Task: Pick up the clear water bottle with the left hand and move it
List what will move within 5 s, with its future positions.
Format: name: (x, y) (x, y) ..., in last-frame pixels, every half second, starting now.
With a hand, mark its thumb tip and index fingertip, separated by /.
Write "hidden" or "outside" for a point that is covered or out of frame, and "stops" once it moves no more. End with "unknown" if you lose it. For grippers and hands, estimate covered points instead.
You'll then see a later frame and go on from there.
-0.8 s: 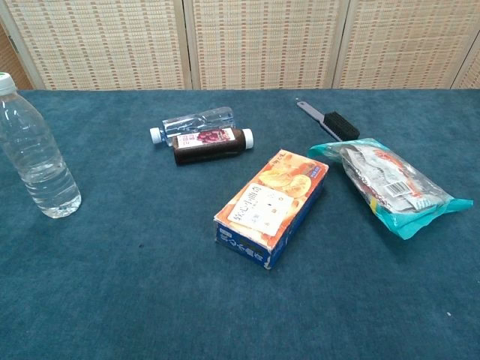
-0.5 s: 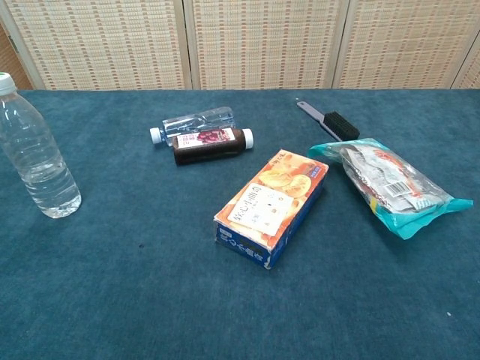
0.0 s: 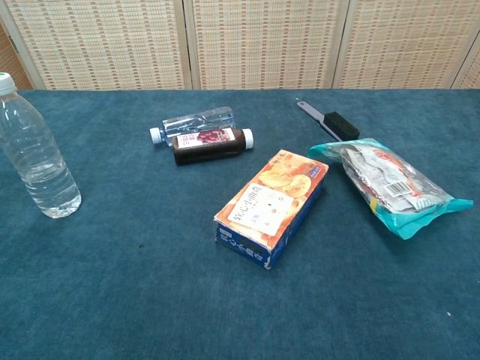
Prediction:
clear water bottle with white and green cap: (33, 148) (33, 148) (33, 148) (41, 147) (44, 141) (42, 136) hidden (25, 89) hidden (13, 72) (1, 57)
left black robot hand: outside outside (31, 168)/(23, 139) (50, 162)/(41, 136) (59, 148)/(52, 126) (56, 139)/(52, 118) outside (15, 65)/(13, 52) outside (13, 69)/(10, 58) outside

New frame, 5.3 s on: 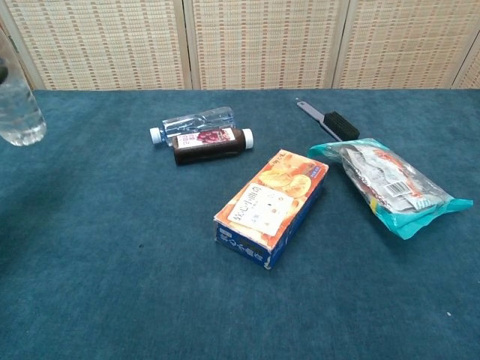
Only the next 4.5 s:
clear water bottle with white and green cap: (1, 79) (0, 101) (17, 133) (17, 144) (9, 148) (0, 154) (22, 147) (16, 142) (2, 143) (3, 142)
left black robot hand: (6, 69)/(2, 54) (7, 96)/(3, 78) (33, 139)/(26, 115) (33, 149)/(24, 126) (29, 153)/(6, 129) (10, 166)/(0, 139) (29, 177)/(18, 132) outside outside outside

